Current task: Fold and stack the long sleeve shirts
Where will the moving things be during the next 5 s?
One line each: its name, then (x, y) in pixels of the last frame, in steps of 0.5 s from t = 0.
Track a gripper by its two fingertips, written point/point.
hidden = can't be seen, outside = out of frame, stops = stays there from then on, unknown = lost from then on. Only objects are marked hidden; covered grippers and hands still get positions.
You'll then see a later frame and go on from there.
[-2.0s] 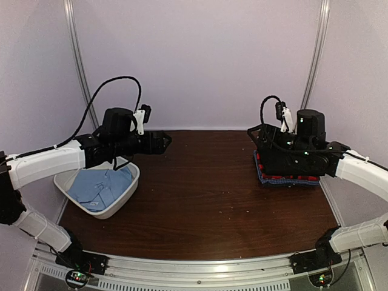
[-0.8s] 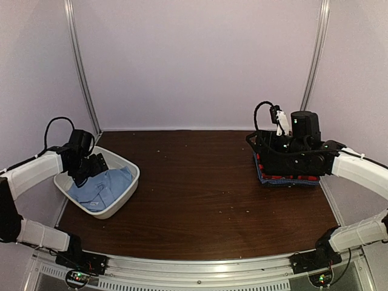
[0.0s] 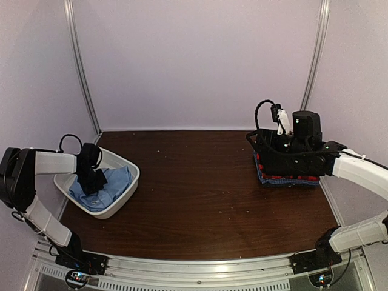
light blue long sleeve shirt: (101, 188) (102, 179) (126, 129) (155, 145) (181, 170) (196, 187) (196, 186) (196, 186) (196, 186) (197, 185) (199, 183)
robot's left gripper: (99, 189)/(100, 188) (95, 150)/(97, 149) (120, 96)/(121, 96) (179, 85)/(181, 85) (196, 77)/(197, 77) (200, 151)/(211, 150) (183, 150)/(200, 146) (160, 170)/(178, 167) (159, 171)/(176, 168) (165, 174)/(179, 171) (176, 163)/(188, 161)
robot's right gripper: (247, 136)/(266, 137) (247, 136)/(266, 137) (247, 129)/(266, 130) (252, 121)/(272, 122) (253, 117)/(273, 119) (239, 145)/(258, 145) (218, 167)/(237, 163) (186, 177)/(209, 170) (194, 184)/(213, 175) (225, 168)/(228, 167) (238, 160)/(239, 160)

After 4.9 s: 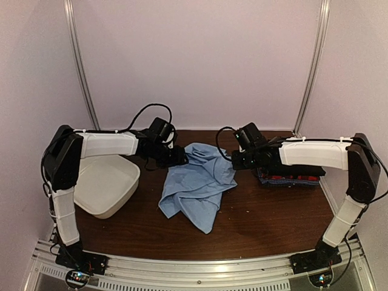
light blue long sleeve shirt: (198, 184) (201, 174) (204, 164) (214, 117) (211, 106) (196, 162) (195, 182) (195, 185) (196, 185) (203, 186) (208, 186)
robot's left gripper: (175, 164)/(188, 162) (183, 154)/(189, 152) (177, 125)/(178, 125) (159, 64)/(159, 64) (137, 29)/(138, 29) (162, 117)/(162, 117) (155, 127)/(167, 121) (161, 150)/(174, 145) (156, 153)/(170, 147) (155, 157)/(168, 149) (148, 172)/(162, 163)
robot's right gripper: (238, 160)/(239, 160) (242, 155)/(243, 155) (256, 130)/(256, 130) (283, 62)/(283, 62) (285, 31)/(285, 31) (238, 112)/(243, 112) (214, 136)/(226, 135) (196, 178)/(204, 177) (196, 191)/(203, 190) (213, 188)/(219, 187) (225, 185)/(231, 185)

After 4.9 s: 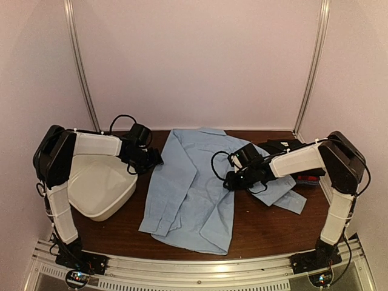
white plastic basin: (96, 184) (83, 202) (79, 203) (79, 203) (80, 203) (82, 200) (95, 178) (95, 178) (81, 186) stops
robot's left gripper: (149, 170)/(163, 162) (126, 189)/(141, 180) (111, 186)/(126, 176) (111, 173)/(127, 166) (95, 171)/(113, 161) (85, 177)/(102, 166) (95, 143)/(112, 136) (136, 145)/(155, 141) (119, 185)/(140, 179) (132, 175)/(154, 171) (165, 196)/(187, 201)

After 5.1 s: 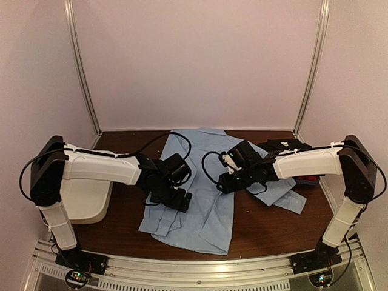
light blue long sleeve shirt: (208, 186) (208, 186) (209, 186) (209, 186) (210, 185) (208, 187) (205, 189) (203, 190) (202, 189) (202, 189) (198, 189)
robot's left gripper: (165, 201)/(187, 207) (167, 202)/(173, 204) (158, 185)/(158, 185) (131, 163)/(131, 163) (117, 118)/(118, 118) (103, 119)/(103, 119) (99, 121)/(100, 121) (94, 120)/(105, 118) (132, 123)/(148, 121) (160, 161)/(176, 158) (157, 175)/(172, 172)
robot's right gripper: (217, 188)/(226, 186) (210, 197)/(222, 194) (212, 204)/(223, 201) (219, 203)/(219, 203) (232, 200)/(232, 200) (241, 203)/(241, 203) (248, 207)/(248, 207) (245, 205)/(255, 203) (245, 170)/(268, 170) (267, 157)/(289, 162) (283, 162)/(303, 170)

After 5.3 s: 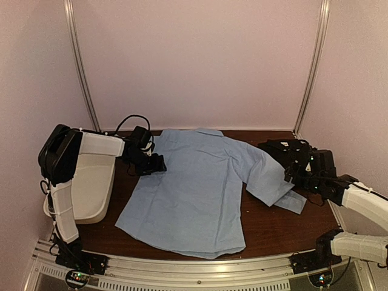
light blue long sleeve shirt: (195, 189) (194, 189) (194, 188) (195, 186) (196, 184) (194, 185) (187, 189) stops
robot's left gripper: (150, 174)/(166, 170) (149, 173)/(165, 170) (149, 174)/(164, 170) (149, 174)/(164, 171) (149, 174)/(164, 171) (149, 174)/(165, 171) (152, 168)/(168, 165) (157, 166)/(172, 162) (157, 164)/(172, 160) (157, 164)/(173, 160) (161, 160)/(176, 156)
robot's right gripper: (286, 170)/(304, 179) (281, 182)/(295, 190) (285, 180)/(287, 181) (290, 153)/(291, 153) (294, 127)/(295, 127) (287, 123)/(287, 123) (247, 147)/(251, 147) (245, 150)/(256, 151) (254, 160)/(264, 162) (256, 161)/(265, 163) (256, 158)/(256, 158)

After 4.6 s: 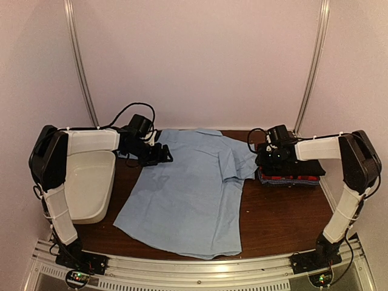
robot's left gripper: (158, 164)/(173, 160) (164, 159)/(179, 155) (182, 159)/(197, 157) (189, 162)/(204, 160) (190, 160)/(201, 159) (196, 156)/(196, 156) (189, 147)/(190, 147) (185, 134)/(185, 134) (184, 122)/(185, 122) (183, 115)/(183, 115) (187, 113)/(188, 113)
robot's right gripper: (256, 161)/(264, 162) (253, 157)/(253, 157) (219, 146)/(219, 146) (200, 147)/(200, 147) (195, 147)/(195, 147) (196, 147)/(197, 148) (215, 160)/(223, 162) (218, 187)/(223, 187) (235, 178)/(241, 179) (235, 183)/(243, 184) (235, 229)/(245, 228)

